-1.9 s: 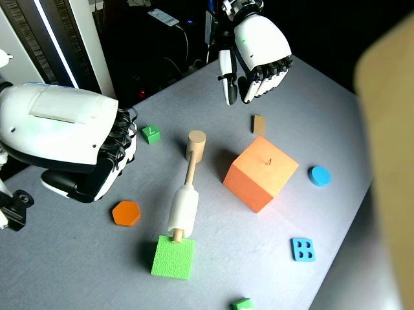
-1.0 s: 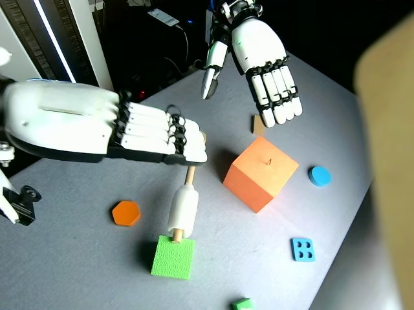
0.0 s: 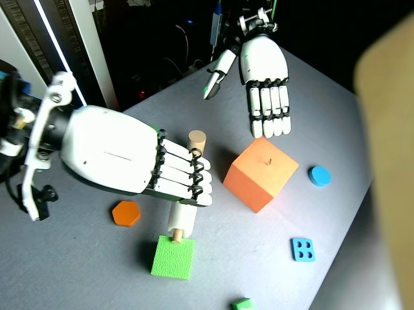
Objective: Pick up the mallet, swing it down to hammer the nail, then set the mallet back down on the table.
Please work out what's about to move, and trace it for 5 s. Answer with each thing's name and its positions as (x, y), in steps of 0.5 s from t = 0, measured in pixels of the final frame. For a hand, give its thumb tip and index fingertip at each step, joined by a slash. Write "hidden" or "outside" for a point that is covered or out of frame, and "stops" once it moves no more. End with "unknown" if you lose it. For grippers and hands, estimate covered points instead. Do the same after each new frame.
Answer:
wooden mallet with white padded handle: (186, 190) (186, 190) (186, 190) (186, 190) (186, 190) (186, 190) (186, 190) (185, 190) (182, 189) (178, 187) (171, 183)
left robot hand: (153, 149)/(208, 165) (178, 160)/(226, 172) (188, 173)/(232, 183) (188, 183)/(230, 195) (188, 189)/(228, 201) (189, 194)/(225, 206) (187, 194)/(217, 206) (185, 193)/(211, 205) (182, 192)/(195, 202) (177, 189)/(183, 197) (170, 184)/(174, 192)
right robot hand: (205, 98)/(257, 136) (207, 102)/(256, 140) (208, 107)/(255, 145) (209, 111)/(254, 149) (209, 113)/(255, 151) (210, 114)/(256, 152) (209, 114)/(256, 152) (208, 115)/(256, 152) stops

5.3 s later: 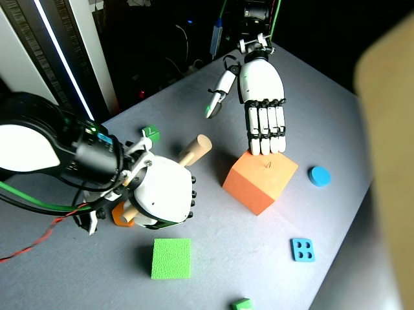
wooden mallet with white padded handle: (165, 181) (156, 186) (172, 183) (196, 185) (217, 186) (236, 182) (237, 187) (227, 192) (223, 193) (224, 191) (225, 189)
left robot hand: (164, 181)/(168, 189) (154, 182)/(160, 192) (170, 176)/(179, 187) (190, 177)/(201, 189) (209, 179)/(221, 191) (230, 176)/(241, 186) (231, 182)/(242, 192) (221, 187)/(231, 197) (218, 188)/(228, 198) (219, 186)/(229, 196) (220, 183)/(230, 194)

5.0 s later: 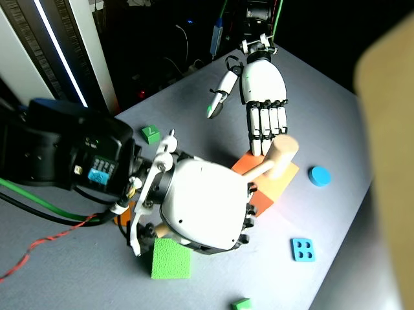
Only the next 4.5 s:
wooden mallet with white padded handle: (225, 189) (204, 171) (169, 166) (148, 175) (152, 179) (163, 187) (167, 196) stops
left robot hand: (220, 183)/(230, 194) (199, 166)/(210, 176) (166, 161)/(176, 171) (146, 170)/(156, 179) (150, 173)/(168, 183) (161, 173)/(196, 186) (166, 169)/(212, 184) (160, 165)/(215, 181) (146, 163)/(201, 179) (144, 161)/(180, 172)
right robot hand: (208, 118)/(257, 155) (209, 118)/(257, 155) (209, 118)/(257, 156) (214, 118)/(264, 156) (224, 113)/(278, 151) (228, 105)/(285, 143) (226, 102)/(283, 141) (226, 102)/(283, 142) (224, 103)/(280, 143) (234, 105)/(270, 118)

